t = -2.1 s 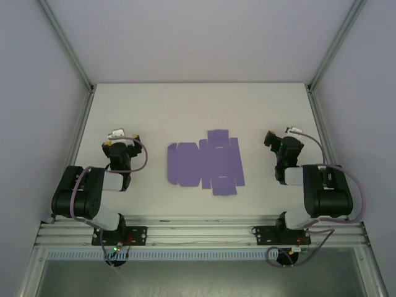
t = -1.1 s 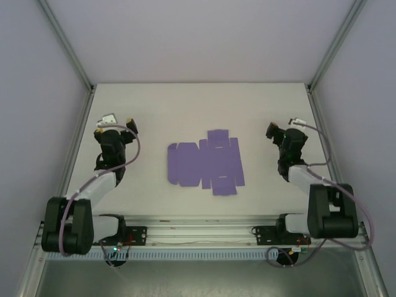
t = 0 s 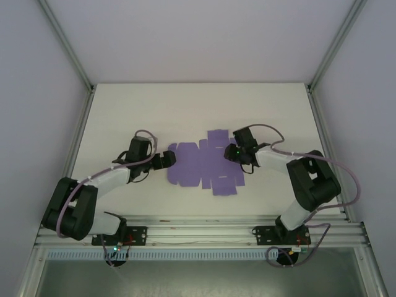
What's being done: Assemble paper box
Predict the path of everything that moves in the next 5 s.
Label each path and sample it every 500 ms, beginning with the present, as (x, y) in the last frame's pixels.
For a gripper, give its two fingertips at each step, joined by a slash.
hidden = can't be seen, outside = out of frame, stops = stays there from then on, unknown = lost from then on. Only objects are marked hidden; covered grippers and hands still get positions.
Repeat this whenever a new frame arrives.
purple paper box: (207, 163) (207, 161) (206, 158) (208, 138) (209, 124) (207, 137) (205, 150) (205, 162) (205, 165) (206, 162) (208, 157)
robot's left gripper: (159, 159)/(175, 157) (174, 157)/(183, 156) (181, 153)/(181, 153) (186, 132)/(187, 132) (180, 122)/(180, 122) (175, 121)/(175, 122) (148, 137)/(167, 135) (164, 126)/(181, 125) (181, 118)/(196, 118) (193, 127)/(203, 126) (194, 126)/(204, 126)
robot's right gripper: (224, 155)/(231, 155) (223, 154)/(229, 155) (223, 151)/(230, 153) (242, 126)/(258, 130) (243, 129)/(249, 128) (244, 132)/(244, 132) (235, 149)/(235, 149) (222, 143)/(222, 143) (214, 140)/(214, 140) (214, 136)/(214, 136) (216, 133)/(216, 132)

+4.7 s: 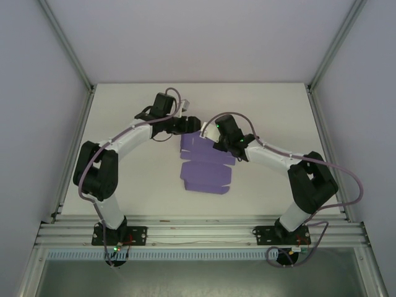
purple paper box: (207, 160) (209, 154) (207, 151) (198, 153) (199, 153) (200, 153) (202, 154) (201, 155) (201, 156) (205, 157) (208, 158)
robot's left gripper: (193, 128)/(203, 127) (196, 125)/(206, 124) (199, 124)/(208, 123) (206, 125)/(210, 123) (179, 123)/(195, 120) (148, 136)/(166, 132) (165, 137)/(178, 134) (172, 141)/(182, 140) (173, 138)/(183, 138) (186, 146)/(192, 148) (190, 148)/(197, 151)

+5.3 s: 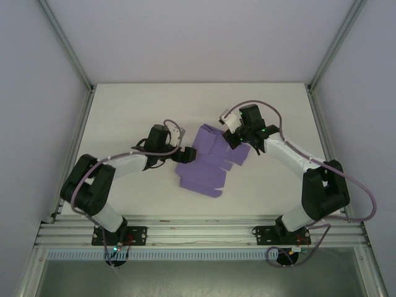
purple paper box: (210, 159) (203, 150) (201, 152) (202, 155) (201, 155) (199, 155) (202, 155) (205, 154) (207, 154) (207, 150) (207, 149)
robot's left gripper: (183, 147)/(197, 153) (185, 133)/(202, 143) (163, 118)/(184, 123) (153, 131)/(174, 133) (161, 139)/(177, 138) (168, 144)/(182, 144) (175, 143)/(190, 145) (163, 133)/(181, 134) (153, 133)/(172, 131) (166, 136)/(181, 138) (181, 135)/(191, 138)
robot's right gripper: (221, 134)/(222, 134) (220, 131)/(220, 131) (219, 135)/(219, 134) (219, 137)/(220, 137) (219, 137)/(219, 137) (217, 137)/(217, 137) (221, 136)/(221, 136) (217, 129)/(217, 129) (210, 133)/(210, 133) (205, 128)/(205, 128) (207, 129)/(207, 129)

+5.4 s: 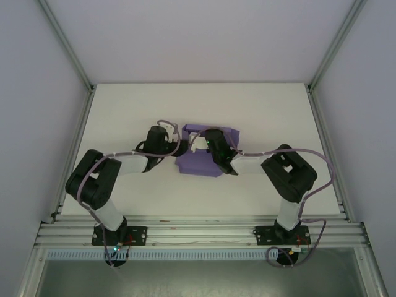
purple paper box: (207, 149) (205, 147) (203, 143) (203, 143) (202, 143) (201, 143) (201, 143) (201, 151) (201, 156) stops
robot's left gripper: (177, 139)/(188, 142) (163, 133)/(177, 135) (175, 136)/(186, 139) (182, 132)/(190, 134) (184, 132)/(189, 133) (184, 131)/(187, 131) (185, 131)/(185, 131) (188, 139)/(188, 139) (191, 142)/(191, 142) (189, 141)/(193, 144) (194, 135)/(198, 137)
robot's right gripper: (206, 129)/(206, 129) (204, 123)/(204, 123) (203, 127)/(203, 127) (204, 127)/(204, 127) (202, 129)/(202, 129) (201, 129)/(201, 129) (201, 135)/(201, 129) (208, 130)/(214, 117) (195, 132)/(199, 124) (196, 135)/(199, 129) (197, 135)/(200, 129)

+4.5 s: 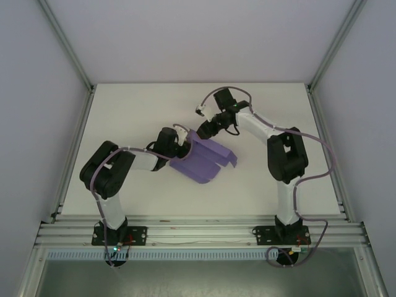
purple paper box: (200, 156) (200, 156) (204, 152) (206, 151) (204, 151) (197, 146) (194, 146) stops
robot's left gripper: (189, 141)/(193, 144) (194, 135)/(198, 137) (194, 133)/(195, 133) (185, 135)/(193, 138) (190, 136)/(191, 137) (189, 135)/(190, 135) (183, 138)/(184, 138) (184, 142)/(185, 142) (184, 136)/(184, 136) (181, 136)/(184, 137) (180, 134)/(187, 135)
robot's right gripper: (196, 136)/(199, 130) (197, 135)/(199, 129) (197, 131)/(200, 126) (197, 131)/(201, 126) (197, 130)/(202, 125) (203, 134)/(210, 126) (204, 141)/(205, 126) (199, 134)/(198, 128) (199, 129)/(199, 128) stops

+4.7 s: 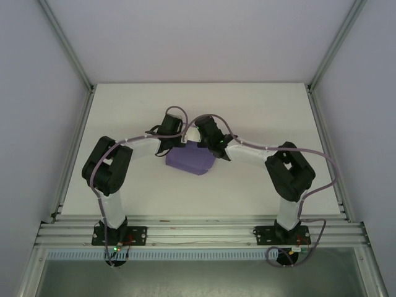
purple paper box: (194, 150) (194, 149) (195, 148) (194, 148) (192, 149) (191, 146) (191, 142) (191, 140) (191, 139) (188, 140) (186, 136)
robot's left gripper: (180, 137)/(185, 137) (180, 131)/(186, 132) (186, 127)/(187, 128) (185, 127)/(187, 127) (178, 130)/(188, 132) (182, 132)/(183, 132) (176, 131)/(176, 131) (184, 128)/(185, 128) (185, 124)/(185, 124) (184, 125)/(184, 125) (170, 127)/(183, 128)
robot's right gripper: (197, 129)/(197, 128) (197, 129)/(197, 128) (199, 126)/(199, 126) (199, 127)/(199, 126) (197, 128)/(197, 128) (196, 130)/(196, 128) (210, 131)/(223, 111) (208, 129)/(215, 122) (208, 128)/(208, 127) (206, 129)/(207, 129) (204, 129)/(204, 129)

